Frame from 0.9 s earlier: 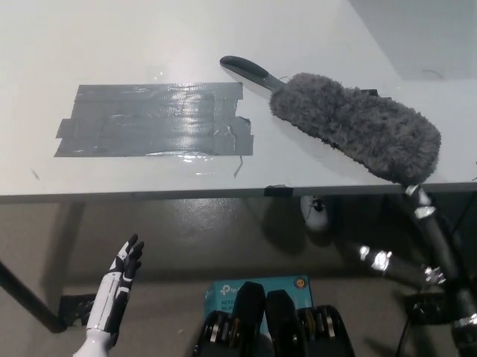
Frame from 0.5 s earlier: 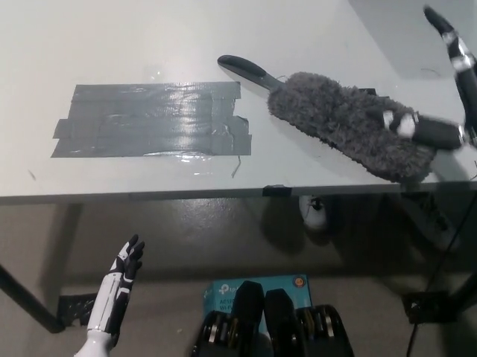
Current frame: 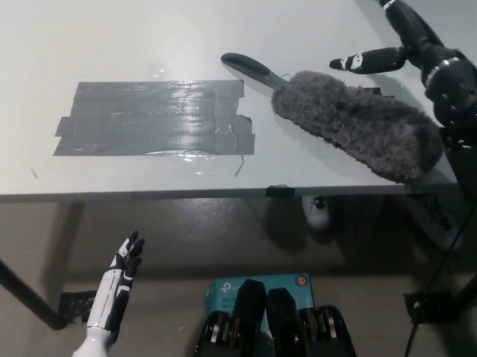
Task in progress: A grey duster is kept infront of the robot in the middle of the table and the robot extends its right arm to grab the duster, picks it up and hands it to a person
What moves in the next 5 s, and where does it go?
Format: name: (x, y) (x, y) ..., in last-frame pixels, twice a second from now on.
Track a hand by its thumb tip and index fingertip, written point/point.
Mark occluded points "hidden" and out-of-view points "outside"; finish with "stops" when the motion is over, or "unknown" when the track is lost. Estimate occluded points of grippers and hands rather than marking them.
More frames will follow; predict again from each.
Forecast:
grey fluffy duster: (344, 121) (344, 121) (347, 121) (350, 114) (355, 108) (371, 108) (358, 102) (335, 112) (319, 132) (310, 124) hidden
left robot hand: (140, 259)/(143, 239) (140, 258)/(143, 239) (139, 256)/(142, 237) (138, 251)/(142, 231) (140, 246)/(144, 227) (141, 243)/(144, 224) (141, 246)/(145, 227) (142, 248)/(145, 229) (142, 250)/(145, 231) (142, 247)/(146, 228) (142, 241)/(146, 222)
right robot hand: (331, 64)/(365, 0) (325, 123)/(347, 66) (332, 140)/(356, 89) (348, 133)/(362, 91) (351, 121)/(369, 93) (360, 109)/(383, 94) (350, 102)/(374, 97) (332, 115)/(357, 109) (315, 134)/(340, 130) (309, 121)/(335, 123) (304, 160)/(313, 109)
human hand: outside outside outside outside outside outside outside (294, 9)/(285, 11) (312, 42)/(288, 59) (305, 33)/(281, 46) outside

